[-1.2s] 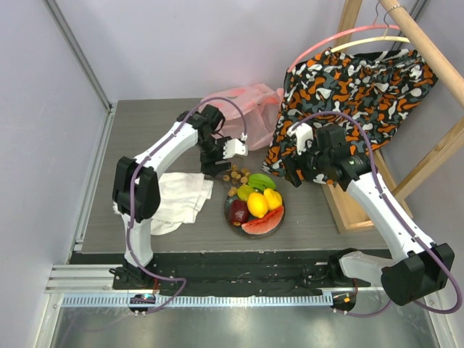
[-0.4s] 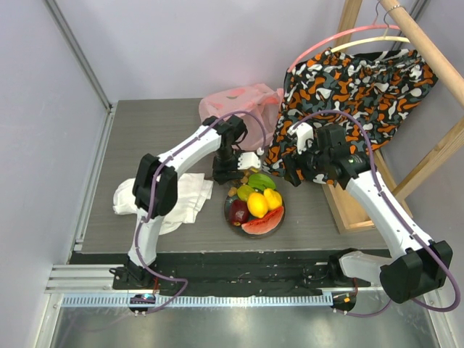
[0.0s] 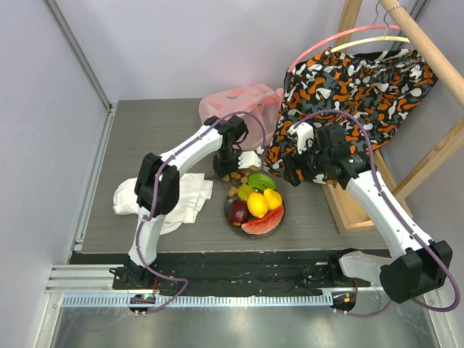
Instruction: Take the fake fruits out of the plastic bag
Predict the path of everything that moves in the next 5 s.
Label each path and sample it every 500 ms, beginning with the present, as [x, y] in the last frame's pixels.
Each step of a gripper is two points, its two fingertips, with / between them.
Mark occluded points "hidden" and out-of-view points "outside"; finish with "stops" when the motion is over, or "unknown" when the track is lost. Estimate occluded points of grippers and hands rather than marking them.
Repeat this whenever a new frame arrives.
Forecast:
bunch of small brown fake fruits: [235, 178] [235, 178] [235, 178] [238, 180] [231, 169] [246, 173] [266, 192] [269, 199] [266, 199] stops
robot's left gripper: [222, 178]/[222, 178] [221, 156]/[223, 166] [161, 144]/[174, 157] [149, 147]/[166, 158] [155, 143]/[171, 153] [162, 136]/[177, 145] [167, 134]/[181, 143] [169, 135]/[182, 144] [170, 137]/[183, 146] [171, 137]/[184, 145] [161, 132]/[183, 143]
robot's right gripper: [285, 177]/[301, 165] [272, 169]/[284, 156] [219, 180]/[226, 163] [224, 186]/[227, 175] [216, 168]/[216, 167] [226, 165]/[226, 165] [252, 189]/[252, 188] [250, 195]/[250, 192] [247, 197]/[249, 187] [238, 195]/[244, 176] [233, 138]/[252, 118]

